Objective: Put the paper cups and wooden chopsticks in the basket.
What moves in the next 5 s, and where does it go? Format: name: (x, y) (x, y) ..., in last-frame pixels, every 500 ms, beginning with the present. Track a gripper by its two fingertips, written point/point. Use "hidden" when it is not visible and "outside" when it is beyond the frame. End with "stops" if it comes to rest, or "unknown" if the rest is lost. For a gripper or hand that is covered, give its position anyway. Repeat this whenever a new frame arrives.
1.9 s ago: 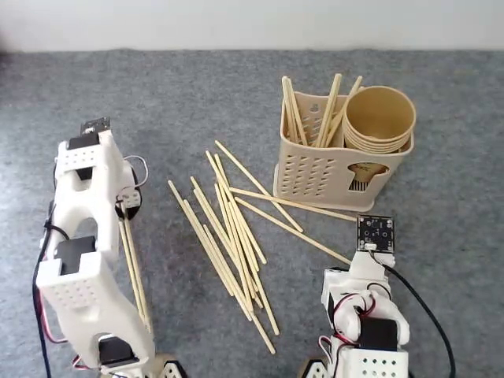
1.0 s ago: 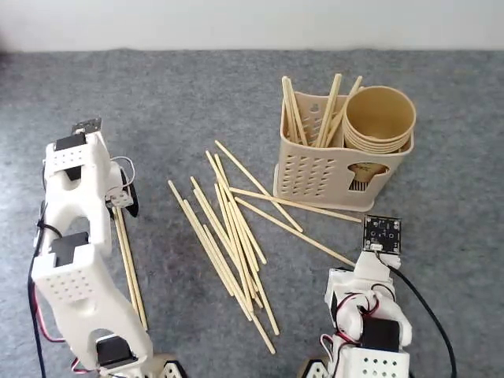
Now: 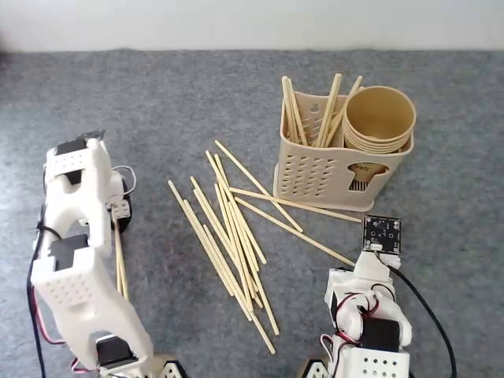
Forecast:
wooden chopstick: (120, 252) (143, 220) (166, 120) (246, 46) (292, 111) (299, 123) stops
wooden chopstick: (119, 271) (125, 271) (125, 271) hidden (125, 271) (125, 271) (125, 271) (125, 271) (120, 269) (121, 253) (161, 189)
left gripper: (115, 232)/(121, 232) (138, 164)/(146, 164) (161, 78)/(171, 76) (207, 9)/(219, 9) (245, 27)/(276, 25) (165, 68)/(201, 64) (101, 167)/(132, 164) (102, 205)/(132, 203) (108, 222)/(128, 222) (111, 203)/(119, 203) (134, 119)/(142, 117)

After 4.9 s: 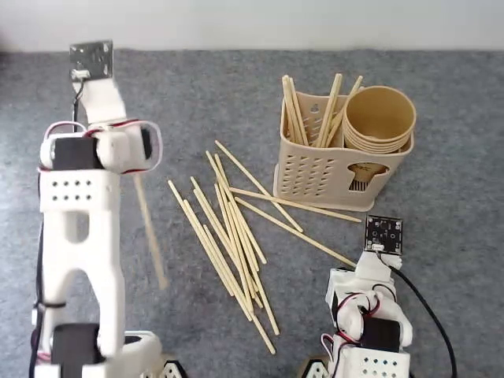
wooden chopstick: (147, 220) (198, 102) (233, 91) (269, 81) (274, 126) (284, 139) stops
wooden chopstick: (235, 206) (235, 206) (235, 206) (235, 206) (235, 206) (235, 206) (235, 206) (235, 206) (223, 212) (222, 193) (228, 151)
wooden chopstick: (234, 247) (234, 247) (234, 247) (234, 247) (234, 247) (234, 247) (234, 247) (234, 247) (222, 251) (191, 254) (188, 254)
wooden chopstick: (236, 237) (236, 237) (236, 237) (236, 237) (236, 237) (236, 237) (236, 237) (236, 237) (226, 242) (197, 245) (195, 245)
wooden chopstick: (254, 269) (254, 269) (254, 269) (254, 269) (254, 269) (254, 269) (254, 269) (254, 269) (236, 276) (196, 281) (194, 281)
left gripper: (128, 154)/(136, 152) (148, 24)/(157, 22) (195, 26)/(213, 22) (242, 28)/(268, 23) (224, 55)/(267, 43) (195, 88)/(229, 82) (202, 164)/(224, 161) (207, 170)/(228, 168) (206, 176)/(217, 176) (206, 142)/(213, 141) (209, 94)/(216, 93)

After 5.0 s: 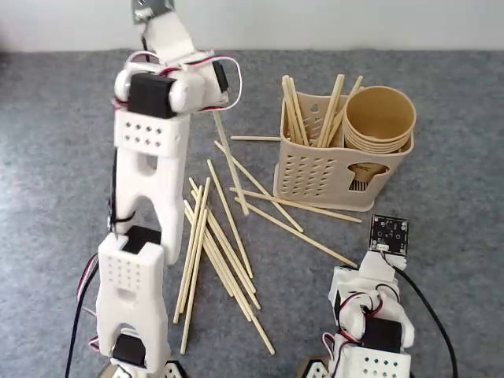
wooden chopstick: (228, 151) (266, 82) (292, 70) (297, 116) (297, 120) stops
left gripper: (209, 94)/(216, 93) (244, 35)/(252, 35) (268, 7)/(285, 6) (258, 27)/(288, 22) (166, 28)/(199, 14) (148, 99)/(176, 93) (152, 165)/(171, 167) (166, 210)/(182, 215) (182, 230)/(200, 237) (187, 236)/(205, 242) (185, 240)/(201, 246)

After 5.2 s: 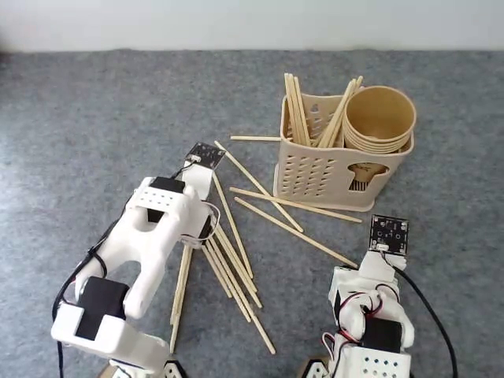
wooden chopstick: (230, 219) (230, 219) (230, 219) (230, 219) (230, 219) (230, 219) (230, 219) (261, 188) (300, 150) (338, 112) (370, 71)
wooden chopstick: (185, 256) (180, 260) (162, 235) (106, 208) (84, 213) (88, 215) (88, 215) (90, 170) (93, 113) (112, 66) (198, 56)
wooden chopstick: (189, 248) (181, 268) stops
wooden chopstick: (184, 283) (164, 290) stops
left gripper: (184, 243)/(199, 248) (179, 250)/(187, 254) (160, 228)/(168, 231) (102, 214)/(110, 214) (81, 219)/(89, 217) (84, 220)/(92, 219) (85, 220)/(93, 219) (89, 173)/(99, 172) (94, 115)/(107, 113) (115, 65)/(130, 63) (200, 53)/(214, 52)
right gripper: (348, 272)/(357, 273) (348, 272)/(357, 273) (336, 254)/(346, 254) (294, 246)/(305, 243) (246, 246)/(260, 238) (226, 232)/(242, 223) (224, 221)/(235, 215) (255, 185)/(267, 180) (294, 143)/(307, 139) (331, 103)/(344, 101) (361, 76)/(373, 76)

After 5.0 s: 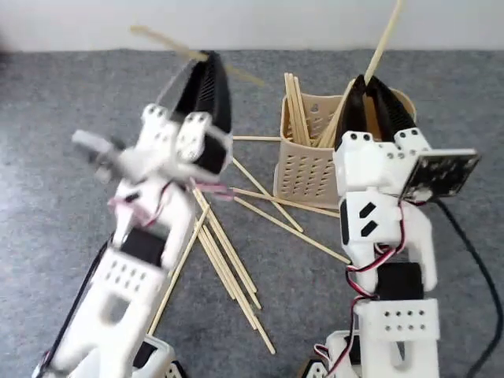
wooden chopstick: (370, 71) (362, 64) (351, 72) (339, 109) (334, 122) stops
wooden chopstick: (198, 56) (256, 66) (270, 88) (288, 121) (292, 129) stops
wooden chopstick: (223, 235) (223, 235) (223, 235) (223, 235) (223, 235) (223, 235) (223, 234) (222, 232) (221, 231) (221, 231) (233, 225)
wooden chopstick: (226, 250) (226, 250) (226, 250) (226, 250) (226, 250) (226, 250) (226, 249) (224, 247) (219, 244) (220, 243) (234, 236)
left gripper: (200, 53)/(214, 52) (252, 63)/(264, 61) (263, 82)/(278, 80) (264, 94)/(297, 95) (231, 76)/(272, 77) (143, 138)/(186, 139) (105, 198)/(142, 195) (100, 212)/(134, 208) (98, 217)/(131, 213) (98, 217)/(131, 214) (110, 223)/(140, 221)
right gripper: (361, 76)/(373, 76) (358, 58)/(370, 59) (346, 68)/(357, 69) (340, 80)/(383, 80) (336, 96)/(372, 94) (272, 185)/(301, 180) (235, 239)/(257, 228) (221, 241)/(241, 229) (214, 242)/(230, 231) (215, 242)/(227, 234) (228, 236)/(239, 229)

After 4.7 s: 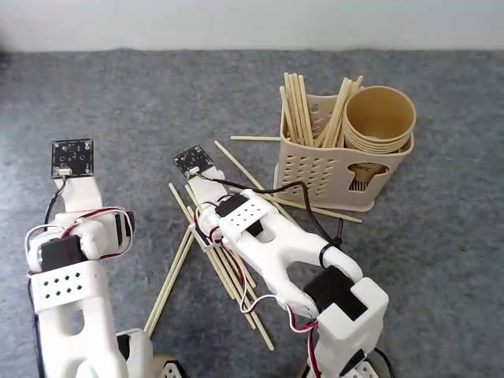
wooden chopstick: (176, 270) (177, 270) (179, 271) (181, 271) (177, 270) (172, 270) (168, 269) (159, 224) (141, 106) (130, 64) (135, 53)
wooden chopstick: (164, 290) (164, 290) (164, 290) (164, 290) (161, 289) (159, 288) (156, 287) (153, 249) (165, 223) stops
wooden chopstick: (221, 231) (242, 221) (262, 211) (282, 201) (290, 205) (299, 209) (307, 213) (307, 193) (334, 126) (345, 48) (335, 73)
wooden chopstick: (220, 243) (243, 232) (265, 222) (287, 212) (295, 217) (304, 222) (313, 227) (313, 209) (337, 139) (344, 60) (334, 83)
wooden chopstick: (238, 286) (245, 285) (251, 283) (258, 282) stops
left gripper: (98, 217)/(131, 214) (117, 227)/(146, 226) (136, 236)/(160, 238) (154, 246)/(175, 250) (161, 247)/(177, 251) (167, 248)/(180, 252) (174, 250)/(182, 253) (157, 220)/(165, 223) (136, 91)/(149, 90) (124, 54)/(137, 51) (126, 38)/(140, 34)
right gripper: (215, 242)/(226, 235) (237, 232)/(248, 226) (259, 221)/(269, 217) (281, 211)/(291, 208) (288, 211)/(299, 208) (296, 211)/(307, 207) (303, 210)/(315, 207) (304, 197)/(318, 195) (328, 132)/(342, 131) (338, 48)/(352, 48) (331, 39)/(358, 40)

